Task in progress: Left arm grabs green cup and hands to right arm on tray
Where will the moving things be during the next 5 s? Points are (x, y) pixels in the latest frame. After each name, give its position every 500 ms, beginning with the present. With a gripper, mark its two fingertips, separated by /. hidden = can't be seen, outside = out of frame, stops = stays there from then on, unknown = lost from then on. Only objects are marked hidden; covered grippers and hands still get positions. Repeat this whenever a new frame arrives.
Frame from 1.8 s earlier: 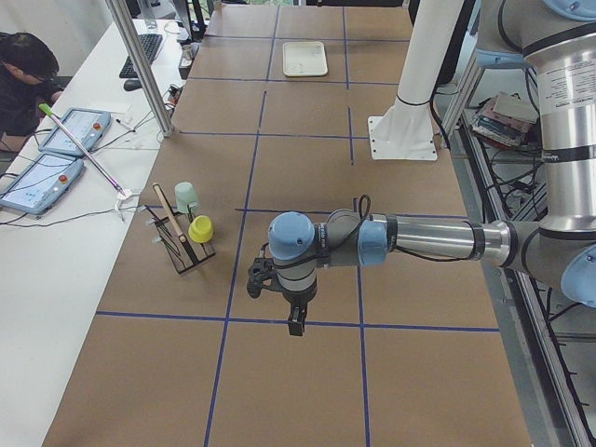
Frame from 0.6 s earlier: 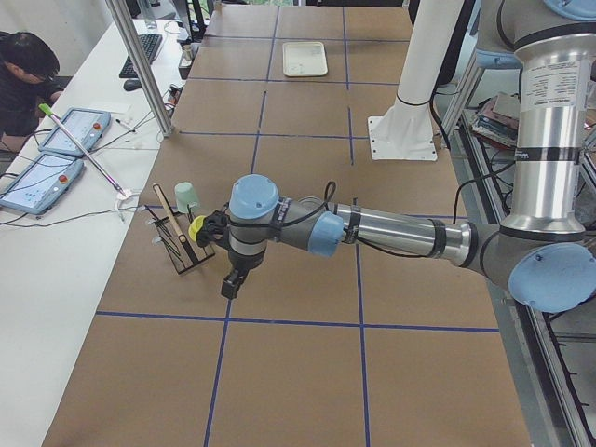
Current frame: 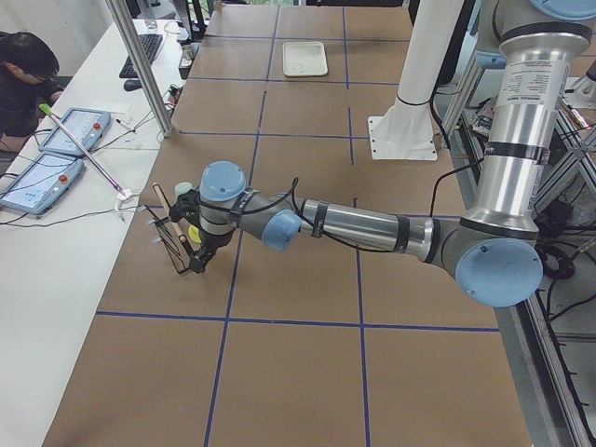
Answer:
pale green cup: (186, 197) (186, 197) (186, 197) (186, 197) (186, 197) (186, 197) (186, 197) (188, 190) (192, 176) (196, 163) (208, 154)
robot's left gripper: (202, 268)/(222, 244) (192, 218)/(206, 195) (192, 189)/(203, 171) (188, 188)/(197, 172) (184, 195)/(193, 180) (179, 200)/(188, 185) (178, 200)/(186, 186) (178, 196)/(185, 186) (177, 180)/(184, 170) (179, 150)/(185, 140) (204, 159)/(207, 145)

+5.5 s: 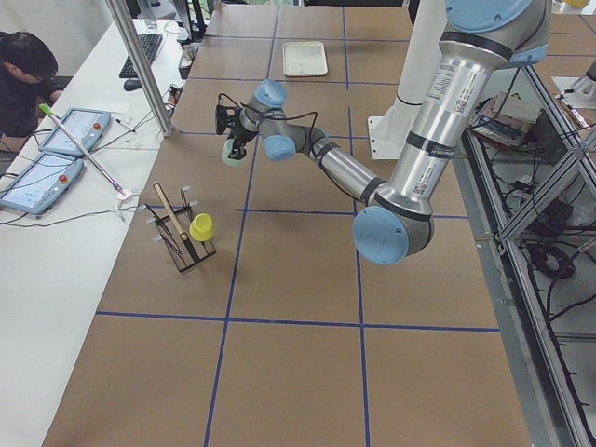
pale green cup: (233, 153) (257, 127) (282, 102) (299, 83) (306, 71) (314, 60) (316, 58) stops
robot's left gripper: (230, 157)/(229, 141) (256, 139)/(253, 123) (279, 113)/(273, 97) (301, 93)/(295, 78) (309, 80)/(302, 65) (311, 76)/(304, 61) (313, 75)/(306, 60) stops
robot's right gripper: (305, 14)/(304, 12) (300, 21)/(300, 25) (303, 30)/(303, 40) (311, 30)/(310, 47) (322, 29)/(320, 50) (322, 29)/(321, 53) (318, 32)/(317, 56) (315, 33)/(314, 57) (314, 37)/(313, 57) (314, 43)/(313, 55) (314, 44)/(314, 56)

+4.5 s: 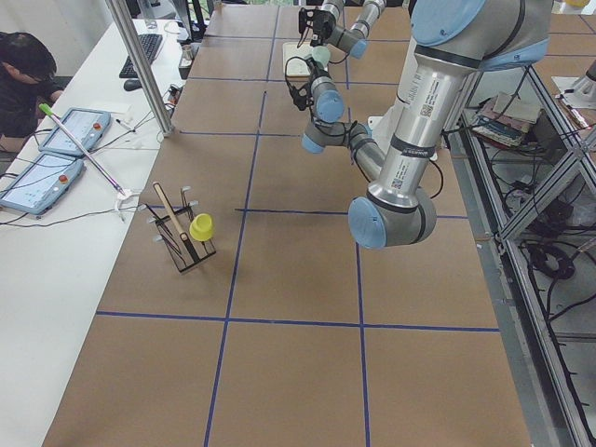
pale green cup: (319, 56) (319, 56) (318, 57) (317, 57) (312, 60) (301, 67) (293, 57) (288, 40) (289, 28) (294, 19) (298, 19)
robot's left gripper: (316, 74)/(309, 59) (316, 73)/(309, 58) (316, 72)/(309, 58) (315, 78)/(305, 58) (293, 85)/(282, 62) (269, 118)/(261, 94) (251, 158)/(250, 136) (243, 205)/(252, 185) (263, 278)/(273, 250) (301, 320)/(307, 287) (313, 326)/(316, 292)
robot's right gripper: (314, 43)/(313, 56) (314, 44)/(314, 56) (314, 48)/(314, 54) (314, 52)/(313, 53) (313, 54)/(313, 55) (299, 68)/(299, 69) (283, 74)/(283, 74) (285, 55)/(285, 55) (291, 35)/(290, 34) (297, 31)/(297, 31) (296, 34)/(296, 33)

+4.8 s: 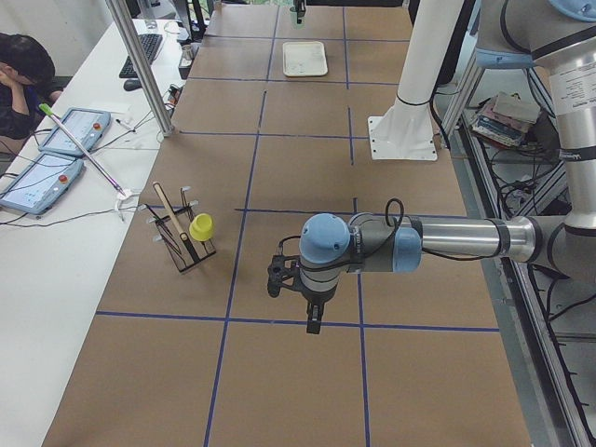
pale green cup: (297, 14) (299, 26) (301, 38) (303, 46) stops
robot's right gripper: (298, 32)/(298, 31) (295, 40)/(295, 40) (301, 55)/(301, 55) (304, 61)/(304, 61) (305, 64)/(304, 62) (305, 60)/(303, 51) (304, 38)/(300, 31) (310, 14)/(305, 6) (313, 14)/(310, 6) stops

